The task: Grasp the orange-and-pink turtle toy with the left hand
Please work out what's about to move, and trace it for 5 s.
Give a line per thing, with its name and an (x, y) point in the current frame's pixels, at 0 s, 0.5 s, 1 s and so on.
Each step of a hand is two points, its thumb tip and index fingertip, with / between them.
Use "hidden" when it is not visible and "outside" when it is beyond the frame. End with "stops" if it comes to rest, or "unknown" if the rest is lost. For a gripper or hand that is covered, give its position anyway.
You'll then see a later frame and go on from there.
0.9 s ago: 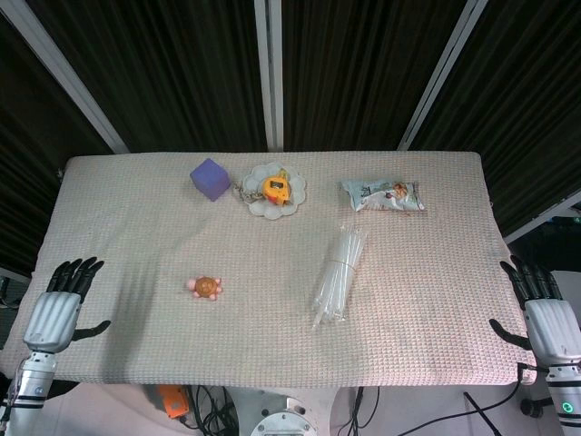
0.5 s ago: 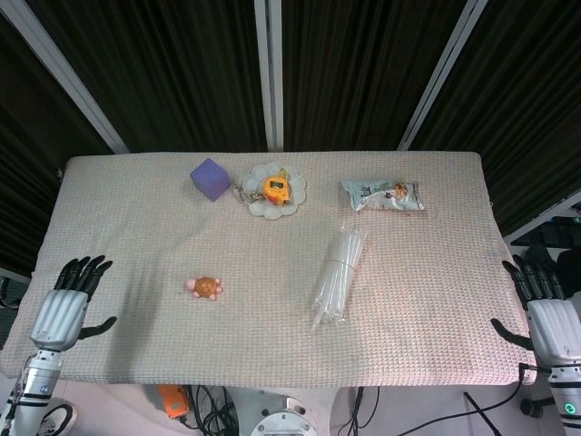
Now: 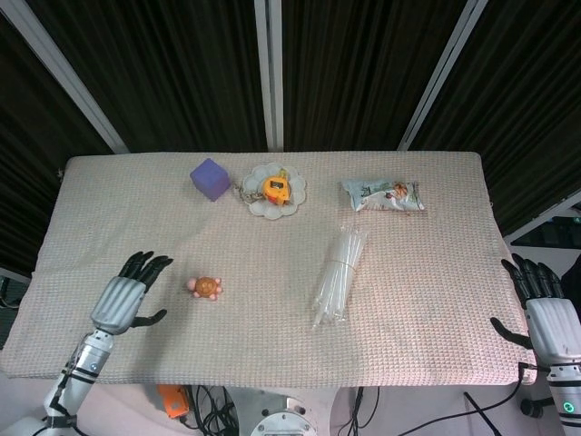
orange-and-pink turtle toy: (205, 287) (205, 287) (203, 288) (200, 287) (202, 287) (205, 289) (203, 292) (206, 290) (222, 272) (222, 273) (219, 277)
left robot hand: (166, 311)/(172, 260) (197, 303)/(208, 264) (199, 298)/(206, 274) (201, 292)/(202, 279) (201, 294)/(208, 274) (201, 300)/(210, 275) (200, 301)/(204, 283) (201, 301)/(203, 285) (208, 297)/(219, 266) (215, 291)/(226, 264) (216, 283)/(223, 269)

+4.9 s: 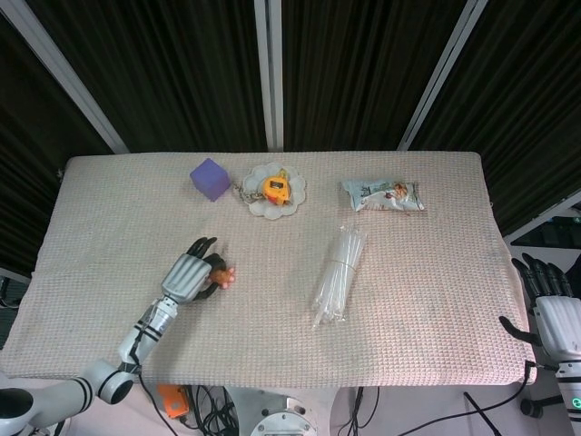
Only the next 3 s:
orange-and-pink turtle toy: (220, 277) (217, 277) (216, 282) (214, 284) (212, 284) (210, 281) (208, 277)
left robot hand: (216, 283)/(224, 269) (216, 283)/(220, 271) (215, 287)/(220, 274) (215, 291)/(218, 276) (209, 294)/(210, 276) (177, 298)/(178, 265) (145, 302)/(145, 255)

